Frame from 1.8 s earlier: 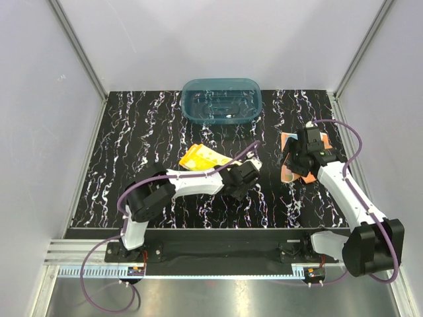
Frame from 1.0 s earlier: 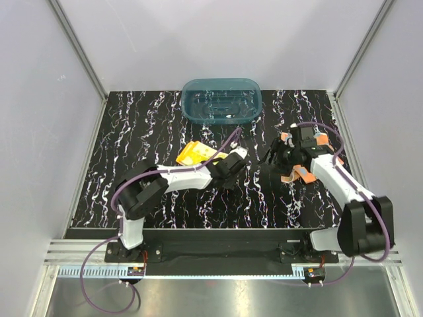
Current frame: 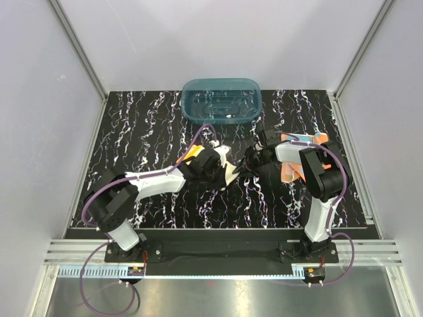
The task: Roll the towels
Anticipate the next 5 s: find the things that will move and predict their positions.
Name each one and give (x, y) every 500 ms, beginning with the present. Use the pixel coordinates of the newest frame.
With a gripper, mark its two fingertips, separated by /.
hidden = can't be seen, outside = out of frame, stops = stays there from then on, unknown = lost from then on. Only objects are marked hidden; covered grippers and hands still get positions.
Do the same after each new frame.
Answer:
yellow patterned towel: (209, 166) (214, 171) (217, 175) (216, 176) (214, 176) (211, 177) (210, 177) (209, 177) (206, 175) stops
robot's left gripper: (225, 185)/(226, 185) (230, 186)/(230, 186) (232, 186)/(233, 186) (219, 186)/(219, 185) (215, 188)/(215, 188) (208, 190)/(211, 189) (199, 177)/(209, 178) (209, 181)/(218, 185) (209, 189)/(218, 193) (206, 189)/(215, 194) (208, 190)/(209, 190)
robot's right gripper: (234, 173)/(237, 175) (238, 167)/(247, 172) (246, 152)/(259, 157) (240, 162)/(250, 165) (226, 175)/(229, 175) (222, 179)/(223, 179) (219, 179)/(220, 180) (219, 179)/(220, 179) (218, 177)/(219, 177) (216, 173)/(217, 173) (221, 166)/(223, 167)

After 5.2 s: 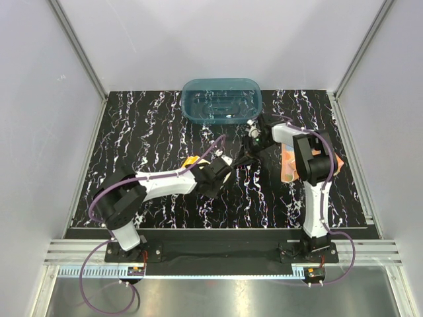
yellow patterned towel: (206, 175) (211, 182) (210, 184) (207, 184) (205, 185) stops
robot's left gripper: (212, 192)/(213, 193) (223, 195)/(224, 196) (218, 197)/(219, 197) (212, 196)/(212, 195) (207, 198)/(208, 197) (205, 198)/(206, 197) (204, 198)/(205, 197) (187, 194)/(195, 191) (204, 183)/(214, 187) (211, 192)/(221, 198) (206, 197)/(216, 202)
robot's right gripper: (235, 164)/(237, 165) (243, 161)/(248, 163) (245, 164)/(251, 166) (231, 180)/(238, 183) (220, 183)/(228, 186) (212, 182)/(220, 184) (212, 183)/(214, 184) (211, 182)/(214, 182) (215, 184)/(219, 184) stops

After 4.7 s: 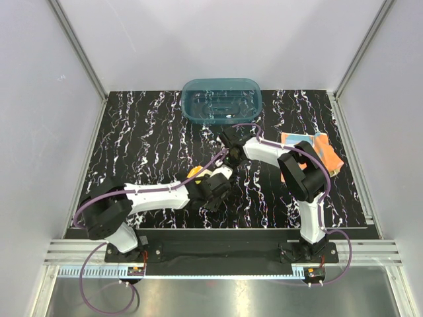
yellow patterned towel: (204, 185) (203, 184) (207, 185) (213, 189) (218, 191) (222, 192) (221, 191) (218, 188) (215, 188) (211, 188) (211, 188)
robot's left gripper: (206, 196)/(216, 202) (207, 197)/(214, 200) (212, 198)/(214, 198) (213, 202)/(214, 203) (214, 202)/(216, 202) (220, 200)/(222, 200) (218, 201)/(219, 200) (216, 198)/(217, 197) (212, 197)/(213, 196) (209, 198)/(210, 197) (208, 198)/(209, 197)
robot's right gripper: (216, 185)/(220, 185) (216, 185)/(222, 185) (220, 181)/(229, 182) (224, 179)/(232, 181) (230, 184)/(240, 186) (241, 176)/(254, 178) (240, 175)/(253, 177) (239, 178)/(250, 181) (230, 181)/(241, 185) (217, 184)/(227, 187) (214, 186)/(217, 186)

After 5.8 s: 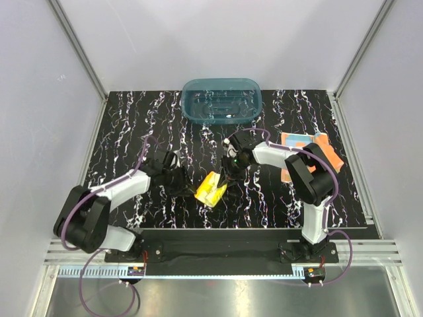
yellow patterned towel: (211, 189) (212, 189) (213, 190) (215, 191) (216, 192) (216, 192) (217, 192) (220, 194) (217, 193) (213, 190) (210, 189)
robot's left gripper: (189, 194)/(196, 192) (199, 188)/(207, 190) (217, 197)/(225, 202) (216, 198)/(224, 203) (212, 198)/(221, 203) (215, 203)/(223, 208) (216, 203)/(221, 206) (214, 205)/(219, 207) (212, 205)/(216, 205) (209, 201)/(212, 199) (208, 200)/(211, 198)
robot's right gripper: (219, 187)/(222, 187) (222, 188)/(225, 189) (223, 189)/(226, 190) (223, 189)/(226, 189) (223, 189)/(226, 190) (224, 190)/(227, 191) (224, 189)/(234, 190) (234, 182)/(245, 184) (240, 180)/(251, 182) (223, 188)/(233, 190) (210, 187)/(219, 190)

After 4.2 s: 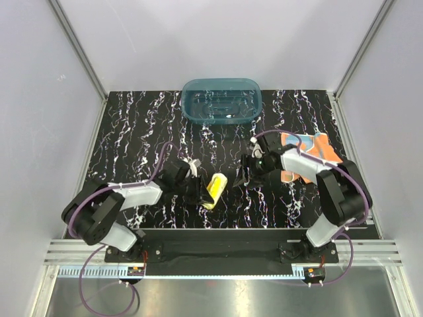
yellow patterned towel: (214, 191) (212, 190) (208, 188) (204, 188) (204, 188) (206, 188) (208, 188) (207, 181) (206, 163) (205, 115) (203, 96)
robot's left gripper: (210, 202)/(213, 201) (208, 201)/(211, 199) (207, 201)/(211, 198) (192, 193)/(202, 190) (189, 190)/(199, 187) (199, 191)/(204, 190) (204, 190)/(204, 190) (202, 189)/(202, 189) (202, 177)/(202, 177) (201, 105)/(202, 105) (198, 109)/(198, 109)
robot's right gripper: (235, 185)/(246, 188) (216, 189)/(225, 192) (209, 188)/(215, 189) (206, 188)/(211, 188) (206, 188)/(211, 188) (208, 188)/(212, 188) (206, 188)/(216, 188) (223, 180)/(243, 181) (245, 177)/(268, 181) (247, 180)/(270, 184) (241, 181)/(262, 183)

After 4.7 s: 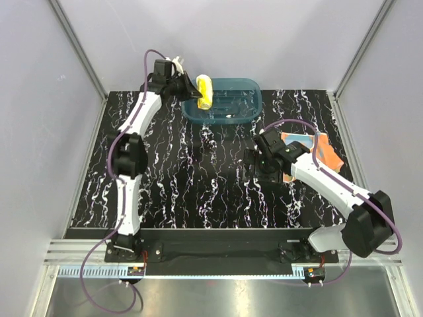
yellow patterned towel: (204, 92) (202, 101) (200, 108) stops
orange and blue towel: (309, 157) (309, 157) (309, 157) (309, 157) (309, 157) (305, 159) (279, 171) (252, 184) (244, 188) stops
robot's left gripper: (201, 96)/(201, 96) (197, 110)/(197, 109) (194, 108)/(198, 105) (187, 103)/(195, 98) (174, 87)/(181, 81) (168, 146)/(176, 140) (162, 158)/(171, 153) (161, 175)/(169, 170) (180, 197)/(189, 194) (209, 207)/(221, 206) (221, 207)/(224, 207)
robot's right gripper: (243, 180)/(265, 183) (240, 182)/(261, 183) (238, 182)/(260, 183) (241, 170)/(262, 171) (276, 153)/(297, 159) (279, 165)/(298, 172) (280, 182)/(280, 182) (211, 202)/(231, 203) (228, 190)/(250, 189) (250, 179)/(273, 181) (257, 180)/(280, 183)

